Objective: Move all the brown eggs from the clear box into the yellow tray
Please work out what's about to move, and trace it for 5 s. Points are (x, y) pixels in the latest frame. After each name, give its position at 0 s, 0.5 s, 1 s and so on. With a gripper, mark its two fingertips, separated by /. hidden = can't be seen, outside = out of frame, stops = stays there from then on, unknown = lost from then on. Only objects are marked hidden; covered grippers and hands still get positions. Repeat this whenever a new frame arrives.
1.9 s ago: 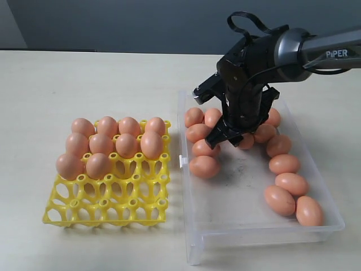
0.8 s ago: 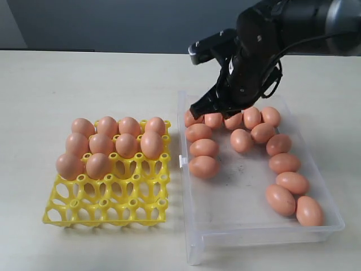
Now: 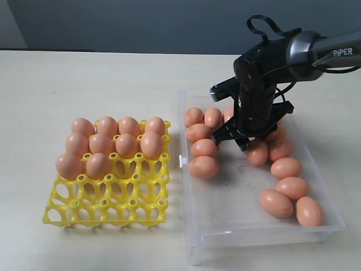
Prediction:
brown egg: (276, 203) (277, 202) (277, 202) (276, 203) (274, 203) (274, 204) (278, 204) (280, 205) (281, 206) (241, 173) (172, 130)
brown egg: (257, 152) (258, 157) (261, 163) (256, 160) (238, 145) (247, 146) (249, 139) stops
robot's right gripper: (240, 149)/(257, 141) (243, 144)/(262, 137) (248, 151)/(269, 144) (253, 173)/(274, 166) (259, 187)/(264, 185) (258, 167)/(267, 164) (280, 184)/(289, 181) (260, 197)/(287, 186) (268, 215)/(294, 204) (235, 176)/(258, 169) (124, 146)/(145, 140)

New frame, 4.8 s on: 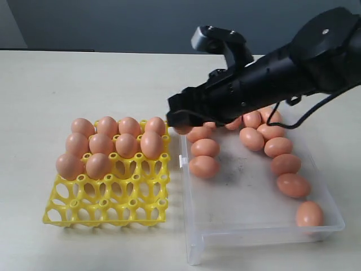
brown egg: (183, 123) (155, 142) (127, 162) (122, 166) stops
brown egg: (252, 139) (252, 139) (252, 139) (252, 139) (252, 139) (252, 140) (253, 141) (247, 132) (224, 106) (163, 131) (148, 154)
robot's right gripper: (163, 123)/(185, 120) (109, 159)/(130, 152) (109, 157)/(130, 149) (109, 160)/(131, 150) (113, 143)/(138, 131) (236, 130)/(260, 120) (234, 134)/(254, 123) (238, 148)/(256, 137) (205, 104)/(227, 98) (145, 139)/(167, 134) (128, 162)/(147, 154)

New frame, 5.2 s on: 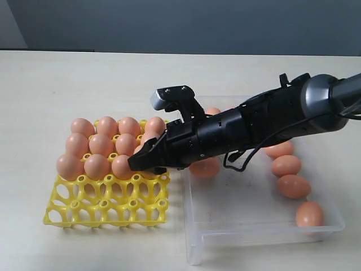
brown egg: (146, 158) (147, 157) (144, 153) (144, 156) (145, 158) (147, 164) (148, 165) (148, 165) (148, 165) (144, 164) (143, 164)
robot's right gripper: (129, 165)/(148, 157) (131, 162)/(150, 154) (128, 160)/(146, 151) (128, 163)/(146, 153) (129, 167)/(147, 157) (130, 172)/(149, 160) (135, 138)/(155, 124) (149, 148)/(170, 134) (154, 175)/(170, 164) (152, 179)/(163, 172) (173, 168)/(182, 160)

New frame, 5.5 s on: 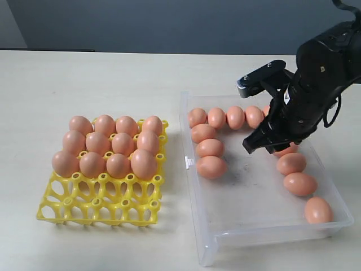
brown egg: (291, 164) (291, 164) (288, 168) hidden (64, 130) (53, 146) (34, 172) (48, 175) (54, 176) (54, 178) (53, 186)
brown egg: (300, 184) (300, 184) (302, 187) (290, 176) (285, 166) (284, 162) stops
robot's right gripper: (266, 149)/(283, 140) (277, 171)/(298, 154) (278, 179)/(295, 162) (246, 134)/(268, 122) (93, 134)/(118, 123) (29, 163)/(54, 148) (17, 192)/(41, 176) (34, 191)/(57, 175) (38, 190)/(61, 174) (36, 193)/(59, 177) (33, 203)/(59, 182)

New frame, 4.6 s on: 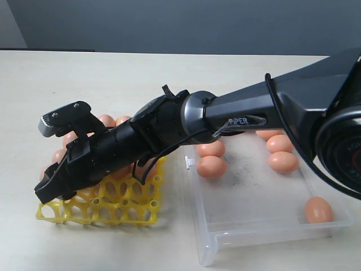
brown egg: (54, 179) (53, 187) (56, 189) stops
brown egg: (283, 162) (283, 162) (283, 162) (283, 162) (283, 162) (281, 161) (288, 164) (294, 165) (298, 171) (300, 178) (245, 170)
robot's right gripper: (36, 194)/(59, 178) (33, 204)/(59, 182) (56, 153)/(83, 128) (231, 119)/(256, 103) (267, 147)/(286, 135) (274, 166)/(291, 153) (275, 173)/(290, 160) (274, 166)/(291, 154) (288, 173)/(307, 158) (284, 187)/(304, 172) (255, 155)/(276, 143)

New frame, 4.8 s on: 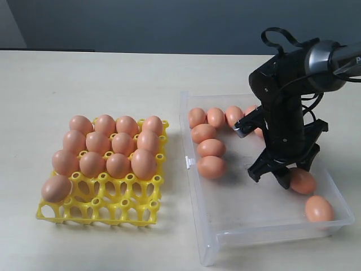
brown egg: (301, 181) (161, 153) (86, 165) (79, 179) (83, 180) (84, 184) (85, 187) stops
robot's right gripper: (285, 187)/(304, 172) (152, 110)/(173, 107) (55, 167)/(80, 157) (59, 177)/(84, 164) (63, 183)/(86, 169) (61, 183)/(83, 167) (60, 186)/(85, 167) (67, 148)/(94, 129) (199, 123)/(224, 113) (206, 148)/(228, 135) (205, 157)/(222, 145)

